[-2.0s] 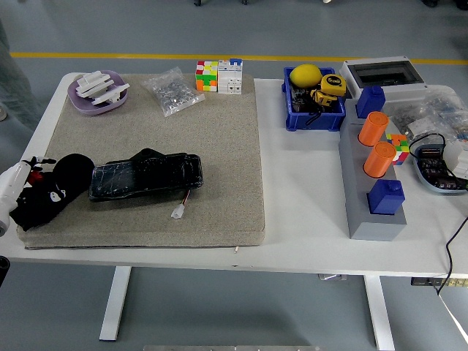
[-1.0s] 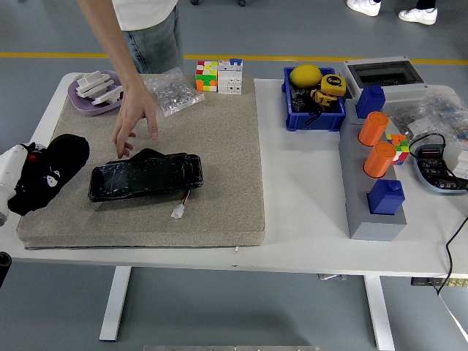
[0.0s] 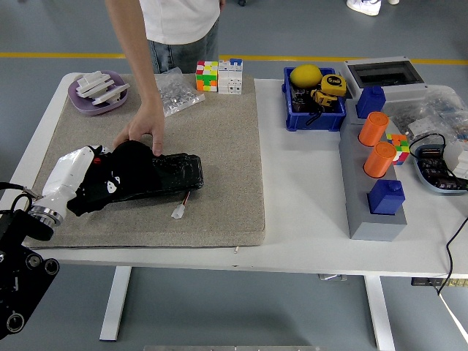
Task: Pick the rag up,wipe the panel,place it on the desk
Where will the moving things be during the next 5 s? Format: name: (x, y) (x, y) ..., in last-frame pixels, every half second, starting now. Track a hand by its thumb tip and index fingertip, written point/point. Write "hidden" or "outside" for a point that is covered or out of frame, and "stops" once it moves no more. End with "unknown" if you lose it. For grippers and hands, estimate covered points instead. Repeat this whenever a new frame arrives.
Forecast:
black rag with white and red pattern: (110, 177) (146, 177) (171, 176) (167, 177) (140, 175) (110, 174) (84, 178) (98, 178) (141, 173) (168, 176) (175, 177)
white robot hand: (95, 179)/(111, 154) (133, 180)/(151, 154) (158, 178)/(177, 152) (154, 178)/(174, 152) (126, 177)/(145, 151) (96, 176)/(112, 150) (69, 182)/(83, 154) (83, 181)/(98, 154) (127, 175)/(146, 148) (155, 178)/(175, 152) (162, 178)/(182, 152)
human hand on the left: (157, 155)/(118, 154) (158, 153)/(121, 155) (156, 150)/(126, 157) (156, 150)/(125, 157) (155, 152)/(125, 155) (156, 156)/(127, 156) (154, 154)/(131, 158) stops
human hand on the right: (219, 6)/(221, 11) outside outside outside (215, 10)/(215, 17) (216, 15)/(216, 22) (219, 21)/(219, 29) stops

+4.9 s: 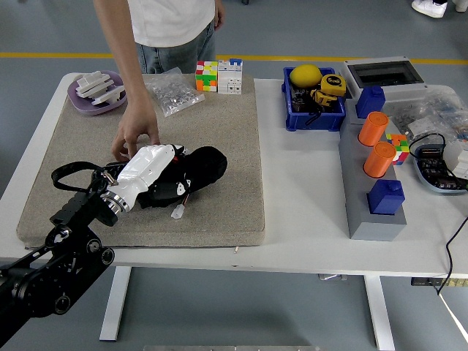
black rag with white and red pattern: (181, 177) (151, 175) (116, 175) (96, 175) (109, 173) (154, 173) (179, 175) (166, 174) (131, 172) (94, 174) (66, 179)
white robot hand: (168, 178)/(189, 152) (137, 177)/(156, 151) (102, 178)/(118, 151) (81, 178)/(96, 151) (94, 176)/(110, 149) (140, 174)/(159, 148) (166, 177)/(186, 150) (153, 176)/(172, 149) (116, 174)/(134, 147) (78, 177)/(93, 149) (50, 182)/(65, 153)

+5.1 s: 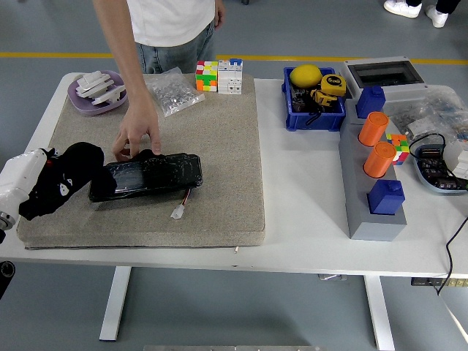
white robot hand: (45, 183)/(59, 154) (42, 175)/(54, 147) (36, 183)/(50, 154) (29, 186)/(55, 149) (16, 188)/(47, 135) (13, 189)/(45, 133) (19, 191)/(50, 138) (22, 186)/(53, 130) (22, 181)/(54, 124) stops
human hand on the left: (157, 154)/(134, 156) (157, 132)/(136, 150) outside outside outside outside outside outside outside outside outside
human hand on the right: (217, 23)/(216, 30) (220, 24)/(223, 30) (218, 32)/(227, 38) (48, 39)/(40, 47) outside outside outside outside outside outside outside

